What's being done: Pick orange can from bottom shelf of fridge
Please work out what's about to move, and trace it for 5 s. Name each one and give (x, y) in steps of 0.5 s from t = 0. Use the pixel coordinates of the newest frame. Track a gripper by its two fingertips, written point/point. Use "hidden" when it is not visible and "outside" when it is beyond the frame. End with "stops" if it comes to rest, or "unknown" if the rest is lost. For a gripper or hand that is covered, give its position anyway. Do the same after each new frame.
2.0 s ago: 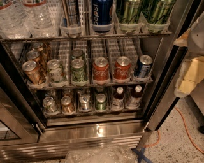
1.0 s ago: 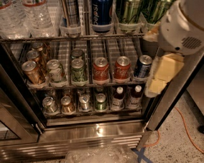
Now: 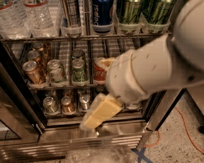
robot gripper: (98, 63)/(82, 128) (82, 76)/(62, 140) (76, 73)/(54, 137) (81, 77)/(58, 136) (91, 85)/(64, 136) (99, 92)/(72, 138) (101, 96)/(75, 140) (100, 99)/(74, 143) (96, 107)/(71, 149) (96, 114)/(70, 155) (95, 118)/(68, 156)

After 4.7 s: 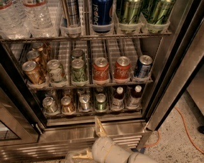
robot gripper: (96, 117)/(69, 157) (94, 119)/(67, 156) (93, 121)/(66, 155) (92, 120)/(64, 152) (91, 117)/(62, 145) (90, 116)/(61, 144) (89, 115)/(61, 142) (88, 112)/(60, 138) (85, 112)/(61, 135) (80, 114)/(64, 129) (78, 114)/(65, 126)

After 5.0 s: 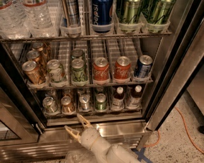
robot gripper: (78, 114)/(65, 126) (78, 115)/(66, 126) (77, 112)/(64, 124) (77, 109)/(63, 123) (76, 106)/(61, 121) (74, 104)/(59, 118) (74, 101)/(59, 114) (73, 98)/(59, 111) (74, 96)/(59, 109) (74, 95)/(59, 108) (73, 95)/(60, 106)

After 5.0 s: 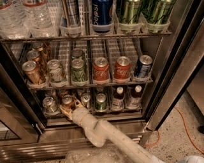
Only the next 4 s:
orange can: (69, 103) (68, 104) (68, 104) (68, 105) (69, 105) (70, 105) (72, 108) (74, 112) (74, 117)
orange can: (65, 94) (66, 94) (66, 94) (67, 95) (67, 98) (67, 101) (67, 103) stops
robot gripper: (73, 95)/(60, 106) (73, 96)/(60, 106) (73, 97)/(60, 107) (73, 97)/(61, 108) (73, 98)/(61, 109) (74, 98)/(62, 111) (76, 101)/(65, 116) (78, 105)/(67, 122) (79, 110)/(67, 128)

